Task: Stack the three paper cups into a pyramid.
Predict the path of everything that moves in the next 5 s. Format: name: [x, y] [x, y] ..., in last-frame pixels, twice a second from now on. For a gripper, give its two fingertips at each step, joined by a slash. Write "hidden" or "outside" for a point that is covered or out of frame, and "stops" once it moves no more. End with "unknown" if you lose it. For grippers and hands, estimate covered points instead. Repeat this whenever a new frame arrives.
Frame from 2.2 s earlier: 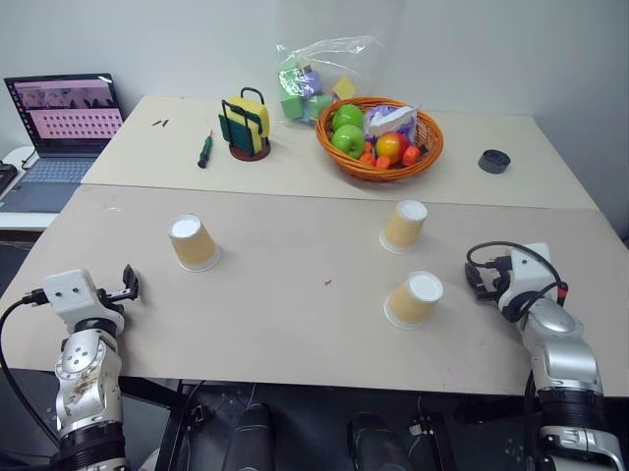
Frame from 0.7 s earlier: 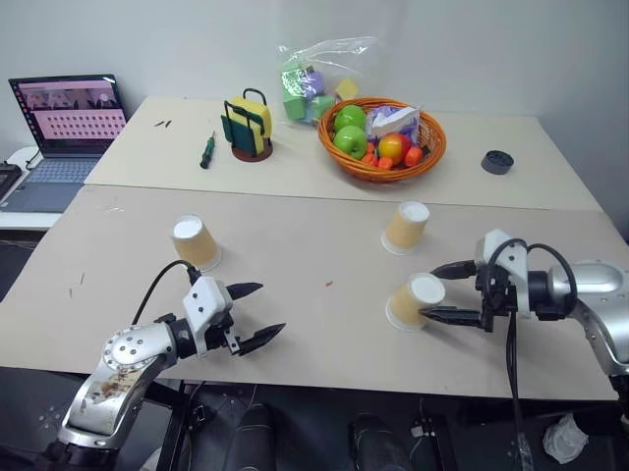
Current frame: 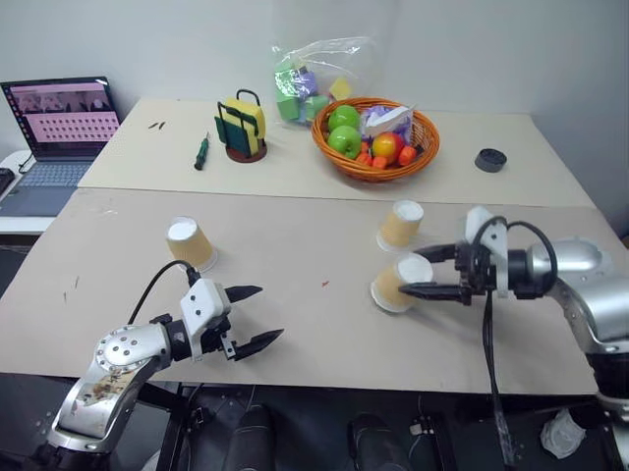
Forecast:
tan paper cup: [401, 283] [331, 267] [266, 267] [276, 258] [282, 256] stops
tan paper cup: [403, 227] hidden hidden [400, 226] [396, 224] [394, 224] [394, 224] [392, 221] [385, 222] [379, 223] [377, 220]
left gripper: [262, 288]/[284, 329] [254, 287]/[277, 326] [246, 287]/[270, 322] [252, 290]/[275, 328] [258, 295]/[281, 335] [262, 297]/[284, 336] [257, 293]/[280, 331] [253, 289]/[277, 327] [252, 286]/[276, 323] [251, 283]/[275, 319] [247, 282]/[273, 318]
right gripper: [398, 288]/[409, 254] [333, 273]/[336, 238] [272, 272]/[267, 238] [282, 265]/[278, 230] [287, 267]/[284, 228] [299, 259]/[301, 222] [360, 244]/[378, 215] [405, 219]/[439, 197] [387, 219]/[419, 200] [368, 220]/[399, 203] [359, 211]/[390, 194]

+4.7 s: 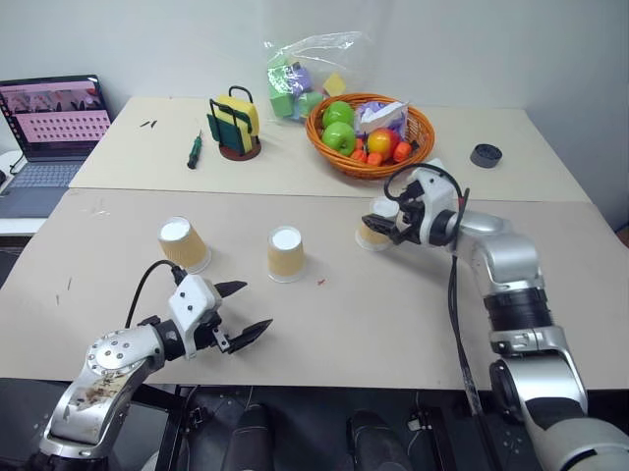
tan paper cup: [377, 224] [376, 217] [375, 210] [351, 251] [331, 258] [325, 257] [330, 259] stops
tan paper cup: [184, 245] [184, 245] [184, 245] [184, 245] [184, 245] [184, 245] [191, 243] [195, 239] [196, 230] [201, 230] [219, 220]
left gripper: [248, 284]/[273, 319] [246, 282]/[272, 317] [245, 280]/[271, 315] [245, 277]/[271, 312] [243, 279]/[270, 314] [240, 281]/[268, 314] [187, 270]/[230, 287] [155, 242]/[203, 248] [170, 222]/[215, 227] [180, 215]/[220, 221] [200, 202]/[237, 209]
right gripper: [361, 218]/[393, 201] [357, 207]/[389, 190] [354, 195]/[384, 179] [328, 247]/[339, 223] [307, 257]/[314, 231] [306, 245]/[314, 213] [329, 237]/[344, 200] [354, 283]/[370, 243] [353, 294]/[369, 253] [349, 295]/[365, 255] [347, 297]/[364, 257]

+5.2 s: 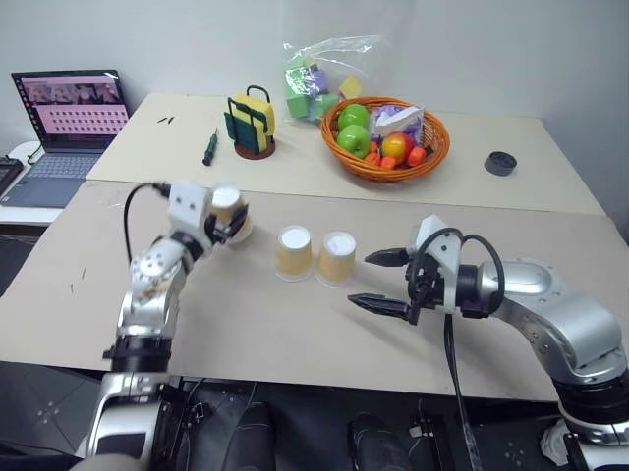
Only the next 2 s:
tan paper cup: [230, 214] [309, 146] [314, 213] [320, 224] [320, 224]
left gripper: [211, 195]/[248, 203] [308, 113]/[328, 137] [322, 180]/[333, 214] [322, 185]/[339, 229] [331, 181]/[342, 217]
right gripper: [347, 297]/[364, 259] [356, 290]/[375, 255] [361, 286]/[382, 255] [365, 284]/[387, 253] [366, 283]/[388, 251]

